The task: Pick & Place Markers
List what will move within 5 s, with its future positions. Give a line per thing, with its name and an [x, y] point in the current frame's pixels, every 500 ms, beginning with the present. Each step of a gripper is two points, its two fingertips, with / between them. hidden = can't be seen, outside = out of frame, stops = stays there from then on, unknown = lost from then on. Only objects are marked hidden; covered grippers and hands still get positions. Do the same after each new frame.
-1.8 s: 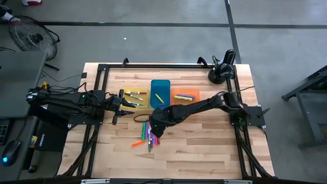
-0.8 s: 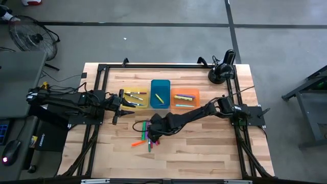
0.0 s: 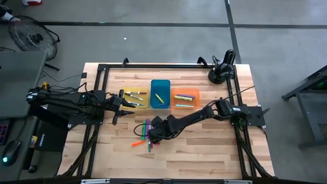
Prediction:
robot's right gripper: [157, 129]/[161, 126] [161, 132]/[165, 129] [163, 133]/[165, 130] [164, 132]/[164, 131] [163, 132]/[164, 131] [164, 126]/[164, 125] [164, 113]/[165, 112] [162, 102]/[162, 101] [161, 98]/[161, 97] stops

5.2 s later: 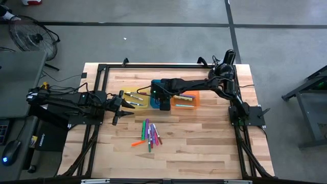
robot's right gripper: [161, 99]/[162, 95] [162, 100]/[162, 93] [162, 99]/[163, 91] [156, 105]/[160, 98] [156, 119]/[160, 113] [156, 131]/[160, 125] [157, 134]/[161, 129] [160, 133]/[164, 128] [166, 132]/[169, 128] [167, 134]/[169, 131] [167, 134]/[168, 133]

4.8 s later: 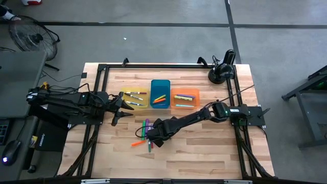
white marker with brown cap: hidden hidden hidden [152, 126] [148, 120] [145, 116] [144, 114] [144, 115] [144, 115] [144, 115] [142, 113]
robot's left gripper: [134, 110]/[133, 114] [134, 110]/[133, 114] [134, 110]/[133, 115] [134, 109]/[134, 114] [136, 109]/[135, 114] [138, 111]/[137, 116] [140, 112]/[139, 117] [141, 113]/[140, 118] [141, 114]/[141, 116] stops
robot's right gripper: [167, 134]/[168, 133] [167, 133]/[167, 133] [165, 130]/[166, 129] [157, 125]/[157, 124] [150, 122]/[150, 121] [147, 116]/[147, 116] [146, 116]/[146, 116] [145, 117]/[146, 116] [145, 117]/[146, 116] [146, 116]/[146, 115] [149, 113]/[151, 107]

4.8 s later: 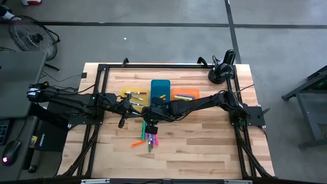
white marker with brown cap: [144, 115] [140, 109] [137, 102] [135, 96] [133, 94] [133, 95] [133, 97] [133, 102] [132, 105] stops
robot's left gripper: [141, 115]/[141, 116] [139, 108]/[139, 109] [134, 103]/[135, 104] [132, 95]/[132, 96] [130, 93]/[131, 94] [131, 95]/[131, 95] [131, 93]/[132, 95] [132, 95]/[132, 98] [130, 101]/[129, 105] [132, 111]/[131, 115] [133, 119]/[131, 123]
robot's right gripper: [146, 117]/[146, 113] [159, 107]/[162, 101] [160, 110]/[163, 104] [160, 110]/[162, 104] [160, 110]/[162, 104] [159, 110]/[161, 105] [159, 110]/[161, 105] [158, 110]/[161, 105] [155, 113]/[159, 108] [154, 119]/[158, 115] [150, 124]/[154, 120]

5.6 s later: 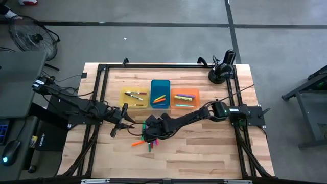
violet highlighter: [153, 134] [156, 134] [158, 133] hidden hidden hidden [180, 118] hidden hidden [184, 94] [184, 95]
green highlighter: [144, 130] [138, 130] [130, 130] [124, 130] [119, 130] [115, 130] stops
purple highlighter: [147, 129] [143, 129] [138, 129] [137, 129] [138, 129] [140, 129] [141, 129] [139, 129] stops
pink crayon: [156, 139] [162, 137] [163, 137] [164, 136] stops
robot's right gripper: [151, 126]/[154, 123] [151, 128]/[155, 125] [153, 128]/[156, 125] [155, 127]/[156, 126] [153, 128]/[154, 127] [161, 121]/[161, 120] [175, 112]/[175, 110] [177, 100]/[177, 98] [178, 91]/[178, 89] [179, 93]/[180, 92] [177, 95]/[177, 93]

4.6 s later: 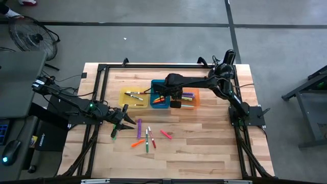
robot's right gripper: [180, 94]/[180, 92] [177, 96]/[177, 95] [177, 98]/[177, 95] [179, 98]/[179, 96] [184, 98]/[184, 95] [179, 99]/[179, 96] [182, 99]/[183, 93] [174, 95]/[175, 89] [169, 116]/[170, 109] [165, 130]/[167, 123] [164, 132]/[166, 126]

